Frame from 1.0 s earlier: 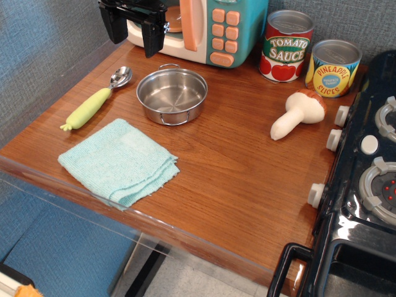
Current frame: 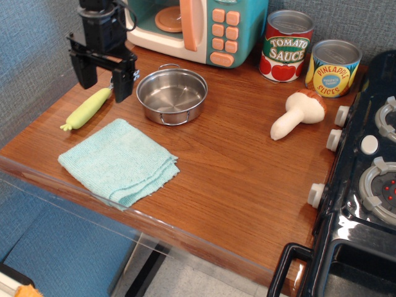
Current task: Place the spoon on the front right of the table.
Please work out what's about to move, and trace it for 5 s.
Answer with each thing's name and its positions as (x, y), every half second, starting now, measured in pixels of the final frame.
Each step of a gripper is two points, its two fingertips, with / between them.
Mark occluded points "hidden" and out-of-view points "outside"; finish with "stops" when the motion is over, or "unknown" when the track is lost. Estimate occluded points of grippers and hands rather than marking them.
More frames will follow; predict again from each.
green-handled metal spoon: (97, 101) (97, 101) (97, 101) (95, 99) (90, 100) (140, 83) (217, 135) (246, 177) (251, 193) stops
black robot gripper: (88, 87)/(121, 101) (66, 97)/(101, 111) (61, 110)/(97, 121) (69, 113)/(91, 120) (68, 114)/(88, 119) (115, 97)/(137, 105) (189, 154)/(213, 163) (219, 199)/(245, 210) (224, 218)/(251, 228) (217, 185)/(269, 204) (214, 168)/(270, 188)

